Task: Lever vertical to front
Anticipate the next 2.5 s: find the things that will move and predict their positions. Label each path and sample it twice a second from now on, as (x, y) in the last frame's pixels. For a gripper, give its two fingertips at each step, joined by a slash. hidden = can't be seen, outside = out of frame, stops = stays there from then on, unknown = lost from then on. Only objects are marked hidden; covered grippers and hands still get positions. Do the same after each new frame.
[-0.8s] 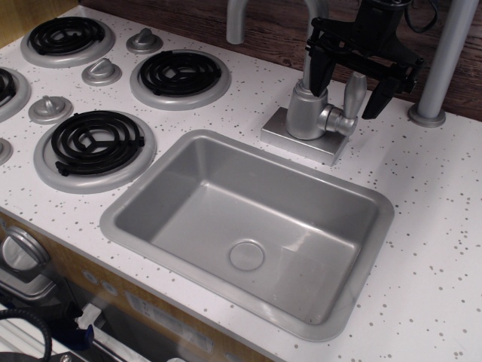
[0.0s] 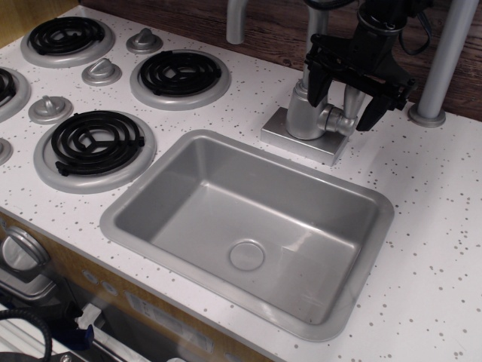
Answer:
black robot gripper: (313, 105)/(362, 130) (326, 89)/(373, 117) (337, 74)/(375, 98) (345, 83)/(364, 94) (340, 92)/(361, 101) (335, 101)/(358, 109)

